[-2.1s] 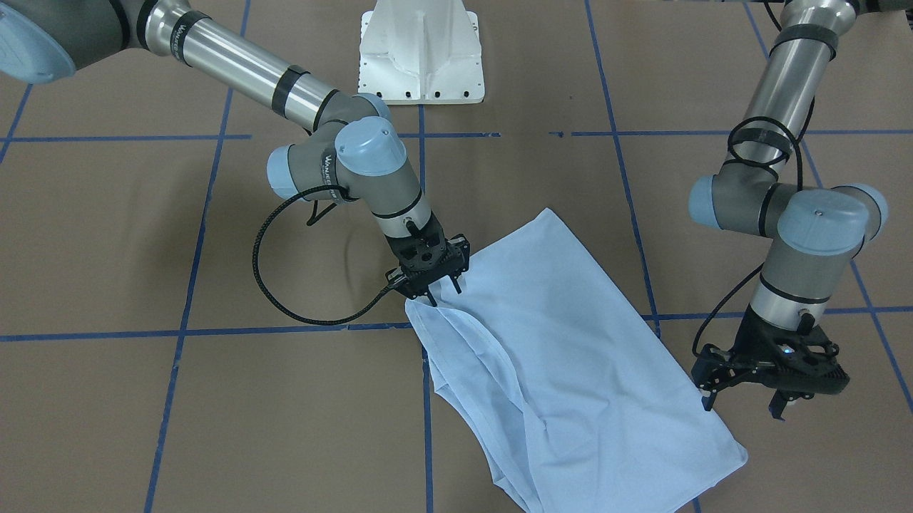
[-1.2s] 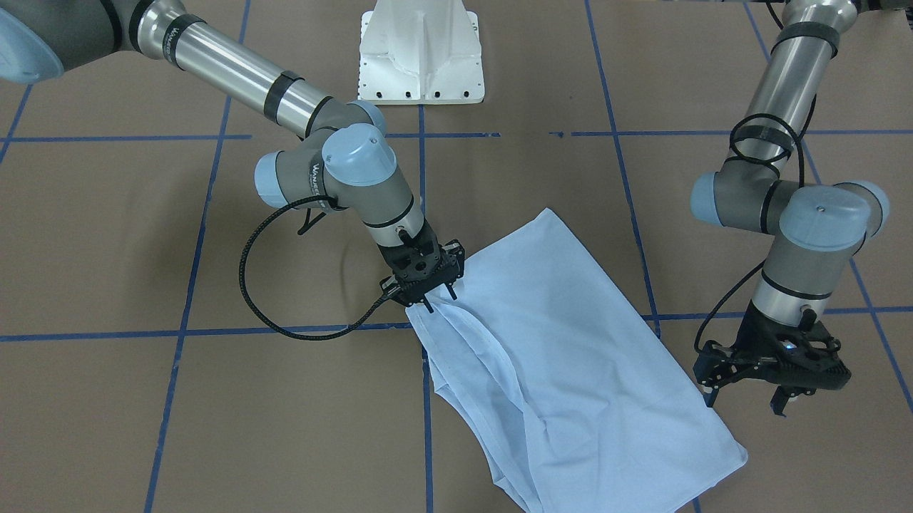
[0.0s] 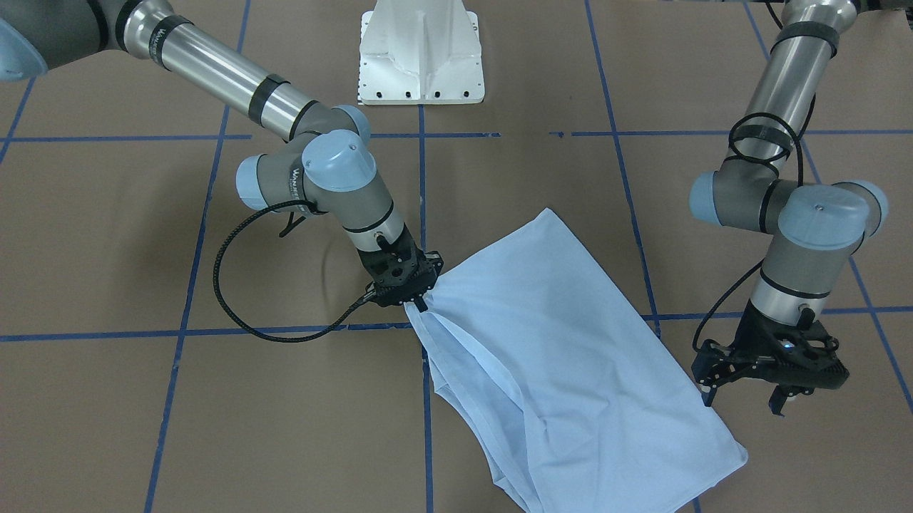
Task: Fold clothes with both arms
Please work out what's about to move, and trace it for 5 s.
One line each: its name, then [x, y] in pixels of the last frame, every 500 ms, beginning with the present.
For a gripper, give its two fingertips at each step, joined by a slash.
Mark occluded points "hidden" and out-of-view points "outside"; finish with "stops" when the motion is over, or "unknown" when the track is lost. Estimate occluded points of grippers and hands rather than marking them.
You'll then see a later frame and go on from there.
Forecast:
light blue shirt: [569, 373] [566, 372] [562, 371] [561, 370] [561, 370] [561, 370] [550, 368] [536, 364] [523, 360] [468, 330] [439, 313]
robot's right gripper: [424, 309]/[424, 309] [403, 291]/[402, 291] [437, 289]/[403, 299] [470, 322]/[423, 328] [462, 339]/[417, 345] [455, 341]/[417, 347] [451, 343]/[419, 348] [438, 347]/[436, 347] [410, 322]/[407, 323] [360, 262]/[357, 262] [338, 216]/[334, 217]

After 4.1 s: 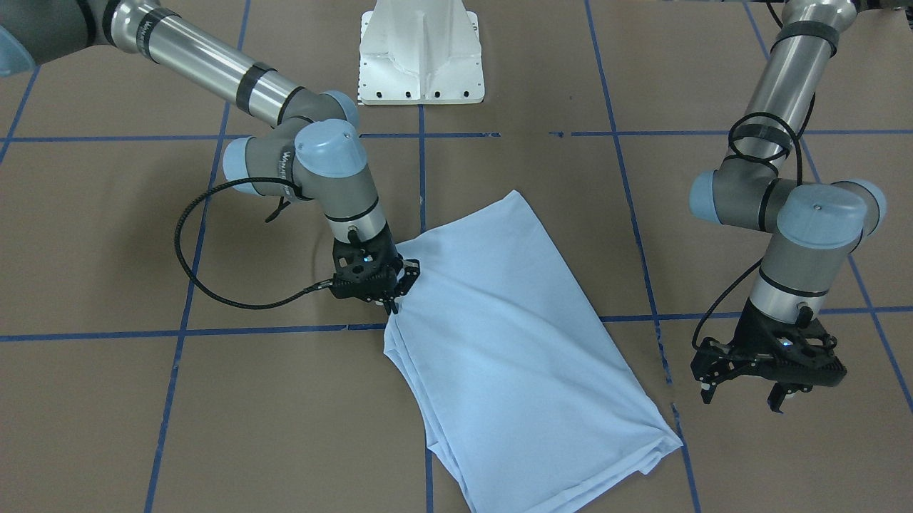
light blue shirt: [519, 359] [451, 320] [437, 311] [430, 306] [424, 301] stops
robot's left gripper: [769, 407]/[707, 400] [768, 407]/[706, 400] [763, 407]/[701, 398] [677, 330]/[626, 318] [565, 189]/[523, 179] [505, 153]/[473, 155] [496, 161]/[469, 164] [499, 166]/[471, 170] [493, 166]/[470, 169] [492, 165]/[470, 168] [478, 164]/[478, 164]
robot's right gripper: [395, 311]/[392, 312] [353, 245]/[351, 245] [339, 212]/[332, 214] [347, 201]/[311, 213] [337, 198]/[294, 210] [337, 200]/[295, 211] [337, 201]/[295, 212] [337, 202]/[294, 213] [336, 202]/[294, 213] [335, 205]/[292, 215] [345, 210]/[303, 214]

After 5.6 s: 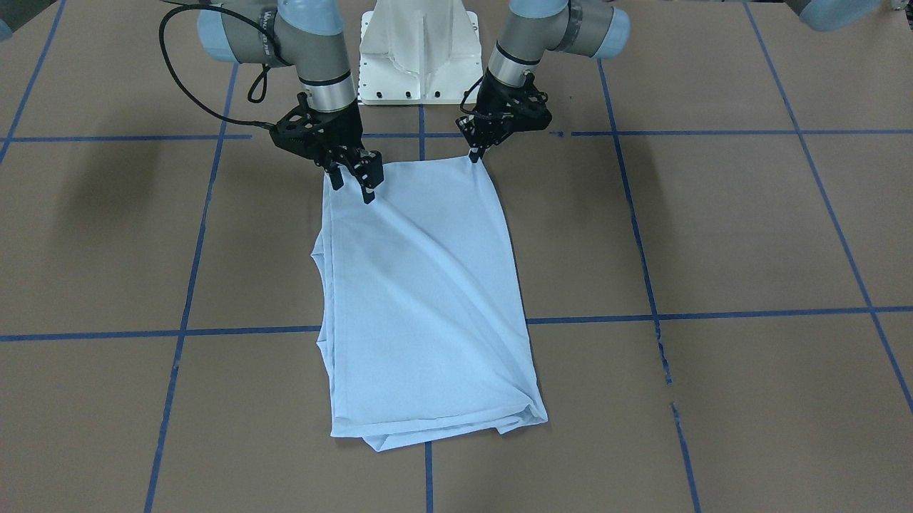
light blue shirt: [424, 301] [424, 301] [424, 301] [424, 301] [424, 301] [424, 301] [424, 301] [424, 301] [424, 294] [426, 282] [427, 269]
robot's left gripper: [474, 162]/[473, 162] [474, 163]/[473, 163] [474, 164]/[473, 164] [473, 164]/[473, 164] [473, 163]/[472, 163] [472, 162]/[472, 162] [472, 161]/[471, 161] [472, 161]/[472, 161] [472, 161]/[472, 161] [471, 153]/[470, 153] [479, 87]/[478, 87]
robot's right gripper: [370, 203]/[339, 190] [374, 181]/[345, 164] [386, 176]/[358, 158] [387, 180]/[362, 163] [392, 182]/[369, 167] [392, 184]/[373, 171] [391, 188]/[369, 173] [389, 188]/[372, 176] [382, 183]/[381, 182] [386, 176]/[385, 175] [373, 107]/[372, 107]

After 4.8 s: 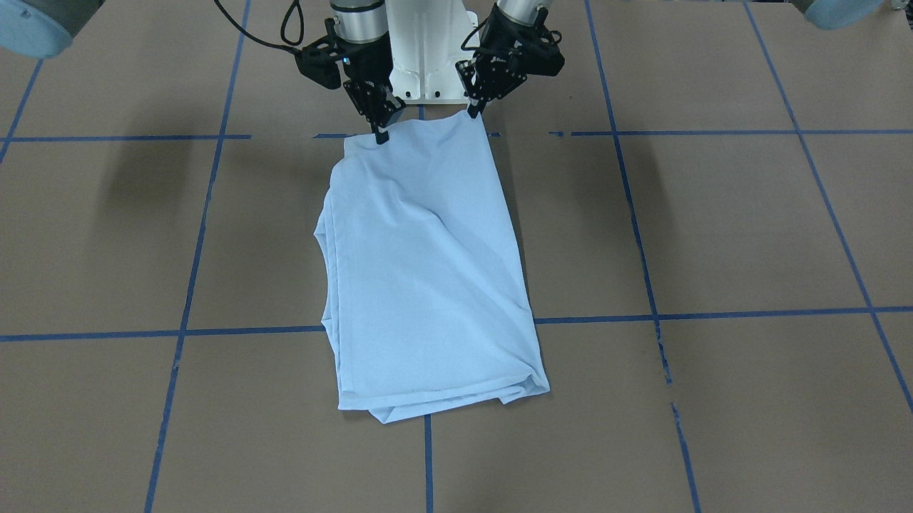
light blue shirt: [427, 275] [428, 258] [429, 240] [429, 245] [429, 259] [429, 262] [429, 262] [428, 261] [428, 262] stops
robot's left gripper: [473, 118]/[472, 118] [487, 58]/[486, 58] [497, 102]/[496, 102] [517, 197]/[516, 197] [522, 271]/[522, 271] [526, 299]/[525, 299] [532, 297]/[511, 299] [566, 284]/[513, 280] stops
robot's right gripper: [382, 143]/[381, 142] [360, 78]/[359, 78] [376, 138]/[374, 137] [380, 201]/[379, 200] [395, 251]/[394, 251] [390, 280]/[388, 279] [397, 291]/[384, 285] [426, 275]/[378, 261] [419, 277]/[369, 268] [366, 330]/[312, 323] [309, 395]/[246, 396]

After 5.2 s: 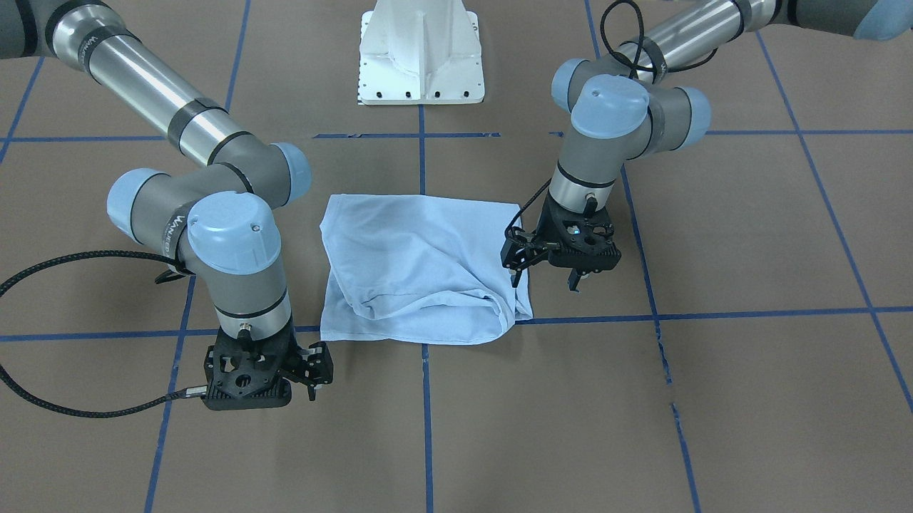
robot's left gripper: [568, 287]/[516, 284] [532, 273]/[483, 270] [518, 288]/[469, 291] [560, 329]/[510, 336] [590, 359]/[538, 364] [613, 337]/[556, 333] [765, 297]/[694, 283] outside outside outside outside
robot's right gripper: [310, 397]/[246, 400] [312, 396]/[248, 400] [312, 396]/[248, 399] [311, 396]/[247, 399] [327, 387]/[264, 387] [342, 358]/[280, 358] [156, 354]/[76, 365] outside outside outside outside

